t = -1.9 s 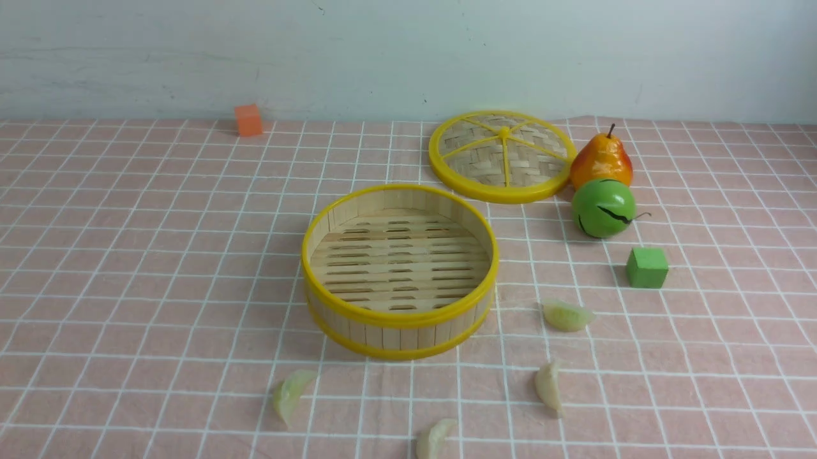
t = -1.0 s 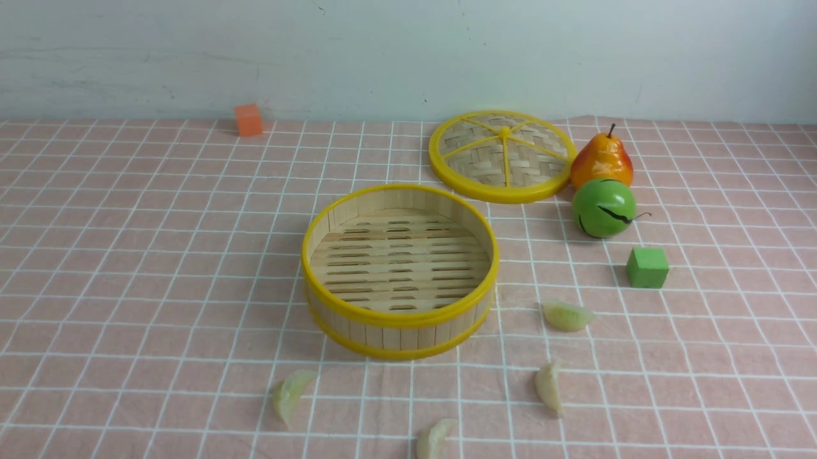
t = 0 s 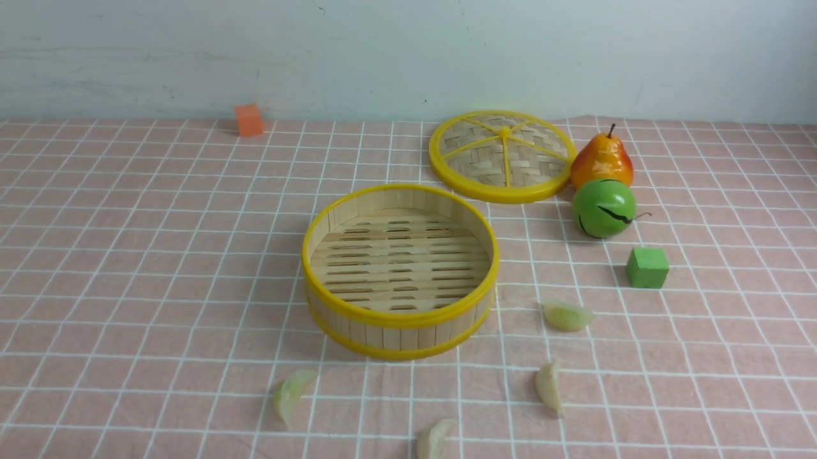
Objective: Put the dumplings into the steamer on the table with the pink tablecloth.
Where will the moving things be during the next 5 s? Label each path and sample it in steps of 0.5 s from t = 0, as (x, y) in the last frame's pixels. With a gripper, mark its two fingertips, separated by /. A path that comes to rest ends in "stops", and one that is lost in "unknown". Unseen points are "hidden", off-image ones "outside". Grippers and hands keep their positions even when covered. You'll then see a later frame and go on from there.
pale green dumpling: (290, 395) (290, 395) (290, 395) (290, 395) (290, 395) (290, 377) (339, 262) (363, 258) (370, 263) hidden hidden
robot's left gripper: outside (25, 446)/(1, 421) (32, 385)/(39, 379) (135, 405)/(135, 405) (245, 377)/(294, 391) (288, 393)/(307, 399) (340, 221)/(361, 225) (360, 259)/(385, 264) (353, 202)/(402, 207) (412, 402)/(464, 433) (418, 442)/outside
robot's right gripper: outside outside outside (690, 402)/(691, 401) outside outside outside outside (634, 430)/(642, 420) (781, 360)/(795, 348) (801, 443)/(816, 428)

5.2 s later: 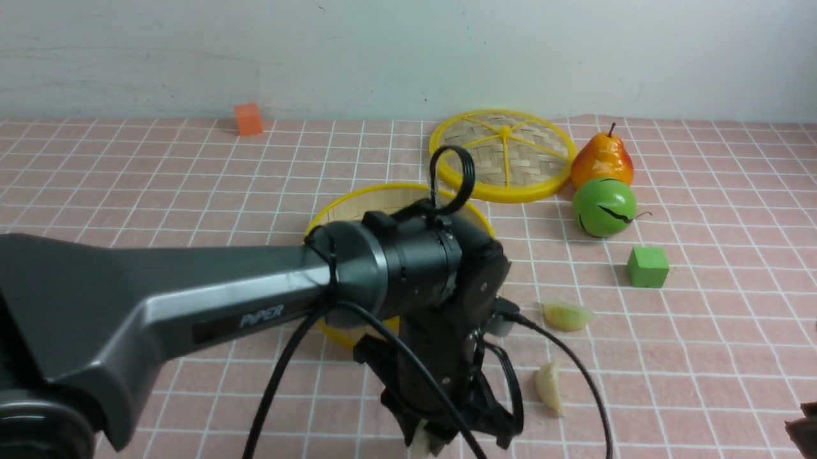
whitish dumpling: (424, 439) (387, 219) (397, 267) (398, 283) stops
whitish dumpling: (549, 388) (549, 388) (549, 388) (549, 388) (549, 388) (551, 391) (497, 279) (439, 243) (429, 238) stops
robot's left gripper: (424, 439)/(443, 451) (390, 217)/(411, 222) (394, 273)/(420, 281) (381, 179)/(416, 188) (268, 86)/(268, 86) (88, 363)/(88, 363) outside outside outside (4, 404)/(6, 404) (22, 421)/(24, 422)
robot's right gripper: (801, 440)/outside (784, 416)/(802, 401) (759, 413)/(783, 398) (715, 388)/(751, 376) (541, 369)/(582, 351) (528, 399)/(566, 386) (486, 299)/(502, 291) (415, 242)/(430, 236) (414, 244)/(458, 225) (552, 269)/(583, 242) (551, 331)/(569, 302)

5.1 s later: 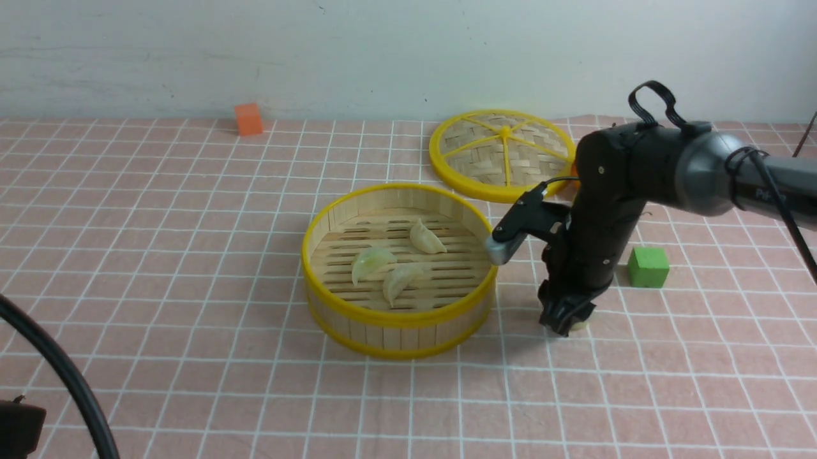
pale green dumpling: (567, 316) (498, 242) (475, 256) (451, 270) stops
robot's left gripper: (26, 424)/(28, 425) (24, 419)/(28, 420) (28, 447)/(33, 449) outside outside stops
robot's right gripper: (555, 332)/(568, 310) (485, 255)/(496, 240) (431, 274)/(446, 264) (435, 235)/(476, 212) (569, 206)/(569, 206) (705, 249)/(706, 248) (760, 293)/(761, 292) outside outside outside outside

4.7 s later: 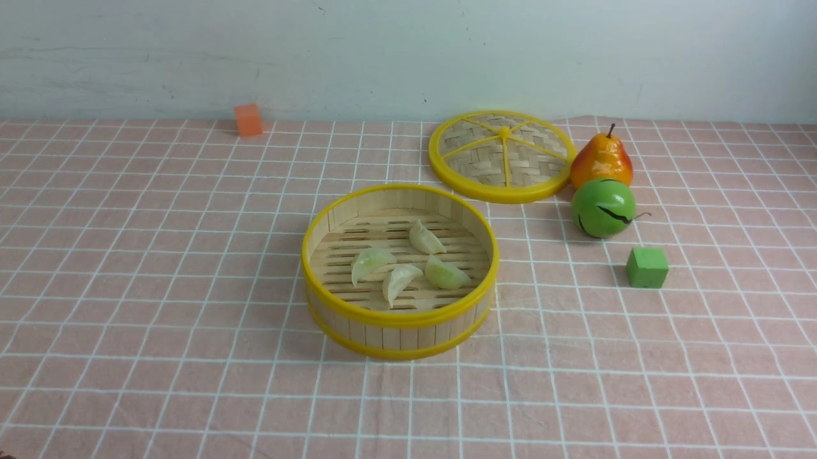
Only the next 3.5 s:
robot's left gripper: outside outside (30, 431)/(30, 431) outside outside stops

